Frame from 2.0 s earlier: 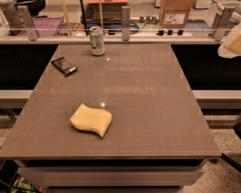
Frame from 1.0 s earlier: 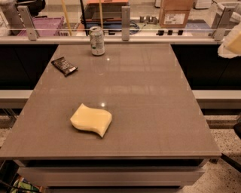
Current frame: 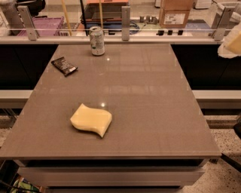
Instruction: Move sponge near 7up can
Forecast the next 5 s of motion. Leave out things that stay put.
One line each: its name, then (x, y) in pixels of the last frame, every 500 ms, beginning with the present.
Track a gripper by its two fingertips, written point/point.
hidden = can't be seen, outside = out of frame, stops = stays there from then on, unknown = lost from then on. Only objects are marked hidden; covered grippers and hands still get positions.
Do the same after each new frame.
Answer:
robot gripper: (220, 53)/(239, 0) (220, 53)/(239, 0) (220, 53)/(239, 0) (220, 53)/(239, 0) (219, 64)/(239, 3) (218, 78)/(239, 8) (215, 86)/(234, 15) (204, 100)/(232, 30) (193, 115)/(228, 47) (186, 129)/(220, 65) (184, 137)/(217, 76)

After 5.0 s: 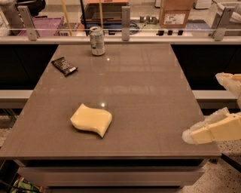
robot gripper: (184, 137)/(217, 76) (178, 138)/(210, 78) (159, 147)/(191, 86) (140, 154)/(172, 93) (128, 151)/(160, 94) (118, 149)/(148, 94) (108, 150)/(135, 96) (101, 151)/(128, 98) (95, 149)/(122, 98) (91, 147)/(119, 98) (89, 146)/(116, 97)

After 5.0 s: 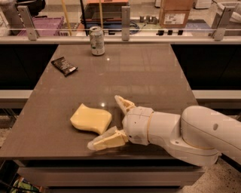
yellow sponge: (92, 120) (91, 120) (89, 120) (88, 119) (87, 118) (89, 109) (93, 95) (98, 80) (101, 74) (103, 72) (108, 66)
robot gripper: (89, 146)/(116, 97) (90, 135)/(108, 104) (91, 127)/(102, 107) (91, 124)/(100, 110) (91, 123)/(99, 110) (93, 113)/(100, 100) (96, 98)/(103, 85) (101, 80)/(107, 70) (103, 74)/(109, 64) (105, 72)/(111, 63) (110, 66)/(115, 56)

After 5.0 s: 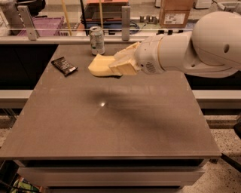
yellow sponge: (108, 66) (112, 60) (117, 55) (121, 52) (124, 47) (123, 45) (120, 48) (118, 51) (117, 52) (117, 53) (120, 57)
robot gripper: (110, 66)/(115, 56) (116, 59)/(121, 50) (121, 54)/(126, 46) (125, 49)/(129, 42) (128, 44)/(131, 38) (127, 42)/(129, 36) (124, 45)/(127, 39) (122, 48)/(124, 42) (121, 48)/(123, 42) (120, 50)/(124, 41) (118, 56)/(129, 38)

